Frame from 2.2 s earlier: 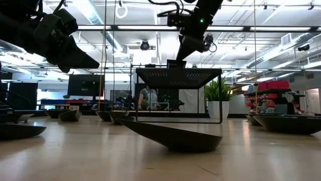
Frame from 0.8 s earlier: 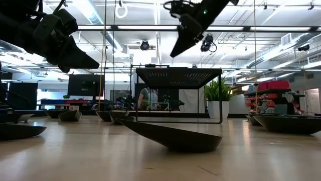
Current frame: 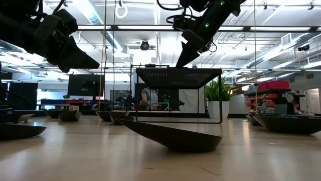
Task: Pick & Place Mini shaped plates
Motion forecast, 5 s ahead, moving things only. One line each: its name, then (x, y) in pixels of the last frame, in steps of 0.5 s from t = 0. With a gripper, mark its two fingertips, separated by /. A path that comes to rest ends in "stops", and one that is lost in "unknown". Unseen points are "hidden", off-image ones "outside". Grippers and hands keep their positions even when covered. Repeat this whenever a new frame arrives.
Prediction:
black teardrop mini plate: (262, 120) (262, 120) (262, 120) (262, 120) (262, 120) (262, 120) (262, 120) (262, 120) (262, 120) (260, 118) (258, 109)
robot's right gripper: (177, 69)/(177, 69) (173, 65)/(174, 65) outside outside (309, 87)/(307, 85) (261, 110)/(256, 107) (251, 111)/(244, 110) (256, 103)/(249, 103) (254, 121)/(249, 120) (255, 124)/(253, 124) (260, 110)/(260, 110)

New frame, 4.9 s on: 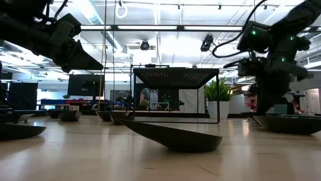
black teardrop mini plate: (259, 116) (257, 79) (206, 39) (192, 48) (192, 65) hidden hidden hidden hidden hidden hidden
robot's right gripper: (260, 116)/(260, 116) (266, 84)/(266, 84) (201, 33)/(201, 34) (195, 54)/(195, 54) (196, 71)/(196, 71) (195, 78)/(196, 78) (195, 77)/(197, 78) (193, 73)/(197, 77) (192, 68)/(197, 71) (192, 73)/(194, 75) (192, 76)/(193, 77)

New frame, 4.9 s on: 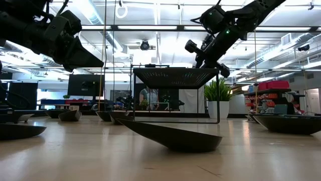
robot's right gripper: (192, 75)/(193, 76) (190, 72)/(191, 73) (194, 76)/(194, 76) (195, 77)/(195, 77) (193, 73)/(193, 74) (187, 79)/(187, 79) (183, 68)/(184, 68) (186, 36)/(186, 36) (262, 69)/(263, 69) (276, 104)/(285, 102) (271, 118)/(277, 118)

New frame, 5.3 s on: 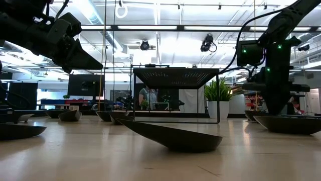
black teardrop mini plate: (260, 116) (229, 63) (183, 37) (157, 56) (159, 65) hidden hidden hidden hidden hidden hidden
robot's right gripper: (274, 118)/(275, 118) (253, 71)/(253, 71) (187, 23)/(187, 23) (166, 61)/(166, 61) (168, 68)/(168, 68) (170, 71)/(170, 71) (170, 73)/(170, 73) (171, 73)/(171, 74) (170, 73)/(172, 74) (166, 69)/(169, 72) (161, 60)/(162, 62)

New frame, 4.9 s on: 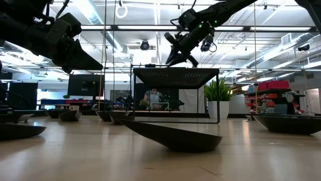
robot's left gripper: (102, 68)/(102, 67) (102, 67)/(102, 67) (102, 68)/(102, 67) (102, 68)/(102, 67) (111, 64)/(111, 64) (136, 73)/(136, 73) (148, 84)/(148, 84) (151, 81)/(151, 81) (135, 70)/(135, 70) (138, 46)/(138, 46) (122, 52)/(122, 52)
robot's right gripper: (165, 63)/(167, 65) (165, 71)/(165, 71) (167, 75)/(167, 75) (169, 72)/(169, 72) (165, 40)/(165, 40) (193, 30)/(194, 30) (193, 36)/(193, 36) (189, 32)/(190, 33) (188, 44)/(189, 45) (203, 41)/(204, 41) outside

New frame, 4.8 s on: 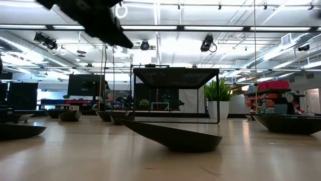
black square mini dish: hidden hidden hidden hidden hidden (230, 8) (173, 43) (173, 62) (175, 65) stops
robot's left gripper: (132, 47)/(132, 46) (120, 63)/(120, 63) (121, 63)/(120, 63) (121, 63)/(121, 63) (123, 62)/(123, 62) (125, 63)/(125, 63) (126, 62)/(125, 62) stops
robot's right gripper: outside outside outside outside outside outside (172, 44)/(172, 44) (172, 61)/(173, 61) (175, 64)/(175, 64) (175, 64)/(176, 61) (173, 63)/(173, 63)

